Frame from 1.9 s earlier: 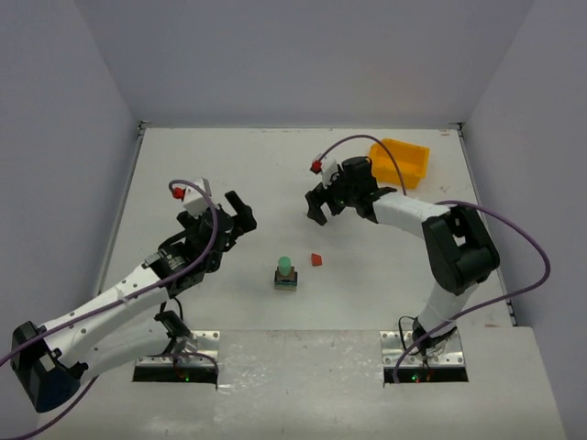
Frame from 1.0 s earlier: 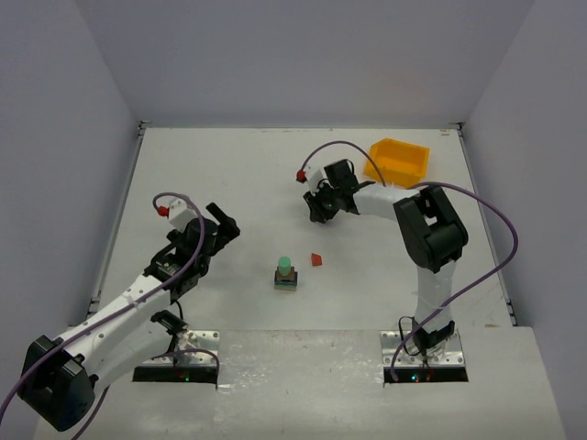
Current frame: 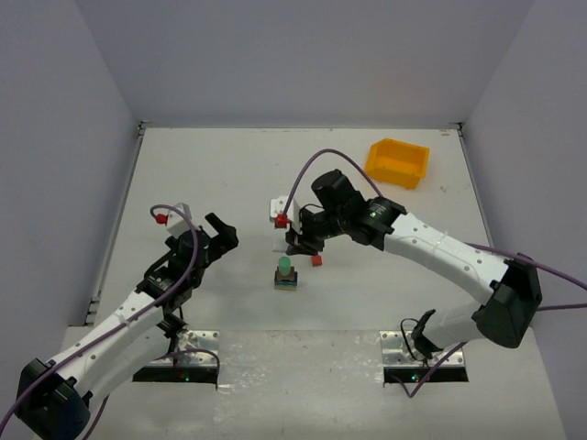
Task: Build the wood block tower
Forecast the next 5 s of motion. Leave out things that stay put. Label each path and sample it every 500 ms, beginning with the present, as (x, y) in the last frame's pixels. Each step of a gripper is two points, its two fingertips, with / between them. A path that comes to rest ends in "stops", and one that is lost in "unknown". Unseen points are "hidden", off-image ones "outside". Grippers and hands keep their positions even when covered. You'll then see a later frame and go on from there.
flat white block: (284, 247) (283, 258) stops
robot's right gripper: (287, 250)/(287, 242) (285, 263)/(286, 255) (284, 262)/(285, 255) (285, 265)/(286, 257) (285, 265)/(286, 257) (285, 268)/(287, 255) (281, 272)/(288, 239) (302, 250)/(322, 220) (329, 240)/(359, 231) (312, 253)/(335, 248) (305, 255)/(321, 251)

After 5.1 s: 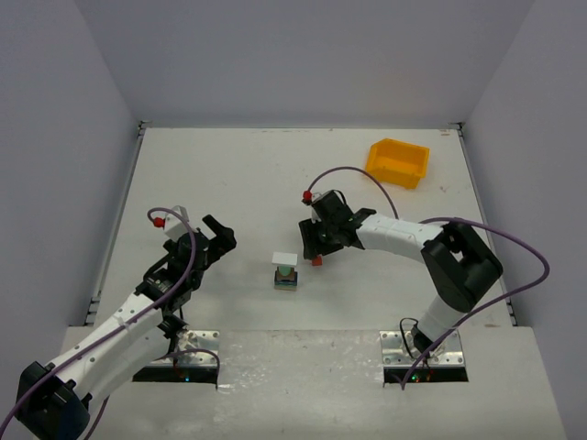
red triangular block: (316, 259) (315, 258) (316, 251) (324, 230) (325, 211) (323, 212) (323, 215) stops
robot's left gripper: (203, 244)/(230, 231) (204, 244)/(230, 230) (204, 242)/(230, 229) (232, 214)/(258, 215) (306, 198)/(314, 231) (317, 208)/(323, 244) (321, 209)/(326, 235) (324, 209)/(328, 228) (324, 211)/(328, 225) stops
robot's right gripper: (305, 255)/(319, 252) (311, 256)/(315, 255) (314, 250)/(314, 250) (328, 224)/(328, 224) (326, 207)/(326, 207) (326, 209)/(326, 209) (326, 210)/(326, 210) (326, 211)/(326, 211) (326, 211)/(326, 211) (326, 212)/(326, 212) (326, 208)/(327, 217)

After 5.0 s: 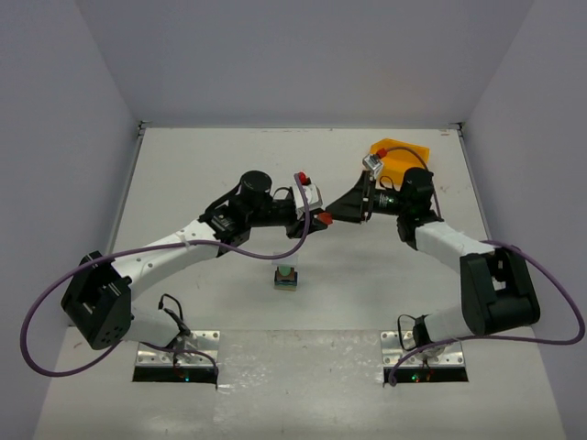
red triangular block: (324, 218) (324, 211) (317, 222) hidden (286, 249) (286, 253) (286, 258) stops
robot's left gripper: (326, 215)/(328, 223) (336, 188)/(337, 198) (319, 219)/(317, 228) (287, 240)/(286, 249) (291, 245)/(289, 254) (291, 250)/(289, 258) (291, 252)/(289, 261) (292, 253)/(290, 261) (290, 254)/(288, 262) (290, 254)/(288, 262) (290, 249)/(286, 267)
robot's right gripper: (327, 208)/(328, 217) (378, 186)/(403, 195) (389, 207)/(418, 220) (397, 212)/(427, 225) (401, 214)/(430, 228) (403, 212)/(433, 227) stops

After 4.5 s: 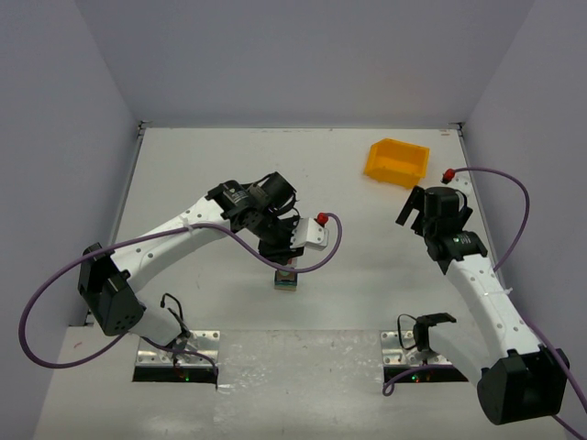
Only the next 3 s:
robot's left gripper: (290, 254)/(288, 262) (290, 249)/(286, 267) (288, 234)/(281, 268) (278, 149)/(291, 185) (235, 113)/(269, 106) (191, 203)/(218, 185) (191, 207)/(217, 188)
robot's right gripper: (406, 211)/(436, 227) (406, 211)/(436, 227) (406, 211)/(436, 227) (397, 211)/(426, 226) (390, 223)/(417, 237) (389, 227)/(415, 241) (394, 223)/(420, 239)

